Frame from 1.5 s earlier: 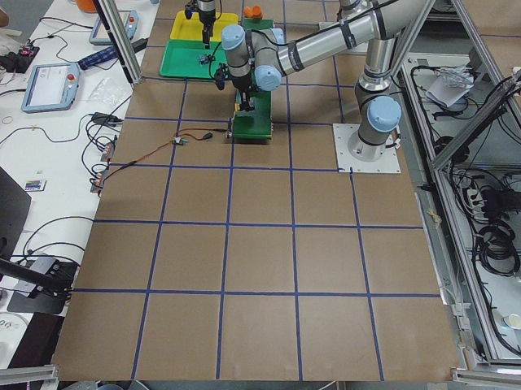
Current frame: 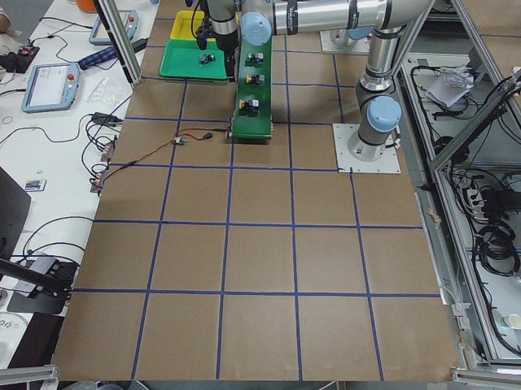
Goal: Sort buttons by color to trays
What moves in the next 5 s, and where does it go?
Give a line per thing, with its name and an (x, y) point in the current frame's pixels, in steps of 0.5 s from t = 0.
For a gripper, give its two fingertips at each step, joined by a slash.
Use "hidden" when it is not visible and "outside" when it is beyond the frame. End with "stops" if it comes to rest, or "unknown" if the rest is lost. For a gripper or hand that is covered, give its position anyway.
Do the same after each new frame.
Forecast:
black button with green cap: (255, 58) (255, 56) (255, 53) (255, 51) (255, 49) (255, 47) (254, 44) (242, 38) (226, 35) (218, 43) (210, 50)
black button with yellow cap: (256, 79) (256, 77) (256, 74) (256, 72) (256, 70) (256, 67) (256, 65) (256, 62) (257, 60) (257, 58) (257, 56)
black button with yellow cap: (249, 105) (249, 102) (249, 99) (249, 96) (250, 93) (250, 91) (250, 88) (250, 86) (250, 84) (250, 81) (251, 79)
robot's left gripper: (232, 81)/(233, 65) (230, 67)/(231, 52) (230, 63)/(231, 47) (230, 61)/(231, 45) (232, 58)/(233, 42) stops
robot's right gripper: (209, 38)/(212, 26) (217, 27)/(221, 15) (229, 32)/(233, 21) (242, 40)/(245, 29) (254, 46)/(256, 35) (257, 50)/(259, 39) (259, 50)/(260, 43) (248, 42)/(249, 38) (221, 42)/(223, 38) (210, 48)/(212, 43) (210, 44)/(213, 35)

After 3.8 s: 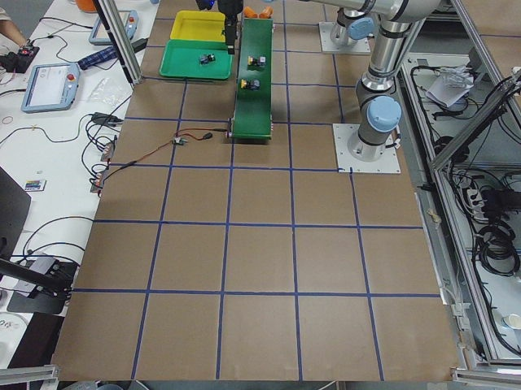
black button with green cap: (229, 32) (221, 40) (213, 47) (208, 52) stops
black button with yellow cap: (256, 61) (257, 59) (257, 57) (257, 55) (257, 52) (257, 50) (257, 48) (257, 46) (249, 35) (237, 24) (223, 20)
black button with yellow cap: (250, 85) (250, 82) (251, 80) (251, 77) (251, 75) (251, 72) (252, 70) (252, 67) (252, 65) (252, 63) (252, 60)
robot's right gripper: (233, 40)/(234, 36) (212, 46)/(213, 41) (210, 47)/(212, 40) (220, 35)/(223, 24) (248, 32)/(250, 21) (259, 41)/(261, 32) (261, 49)/(263, 40) (258, 52)/(260, 45) (253, 45)/(254, 41) (234, 29)/(235, 24) (220, 21)/(221, 16)

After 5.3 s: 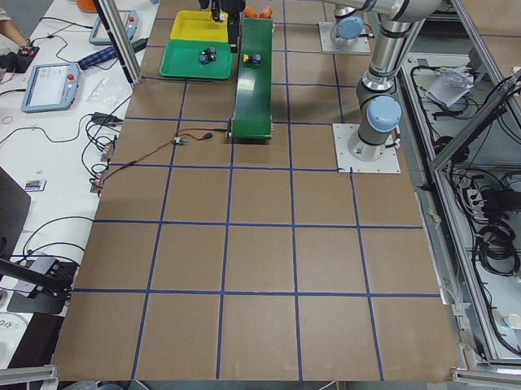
black button with yellow cap: (252, 58) (252, 56) (252, 54) (252, 52) (252, 50) (252, 48) (252, 46) (239, 37) (226, 29) (217, 24) (217, 29)
robot's right gripper: (217, 22)/(218, 16) (218, 19)/(220, 8) (237, 13)/(239, 2) (251, 34)/(252, 23) (255, 49)/(255, 37) (256, 53)/(256, 42) (257, 51)/(257, 45) (243, 38)/(243, 32) (224, 23)/(225, 18) (220, 28)/(221, 23) (220, 24)/(222, 13)

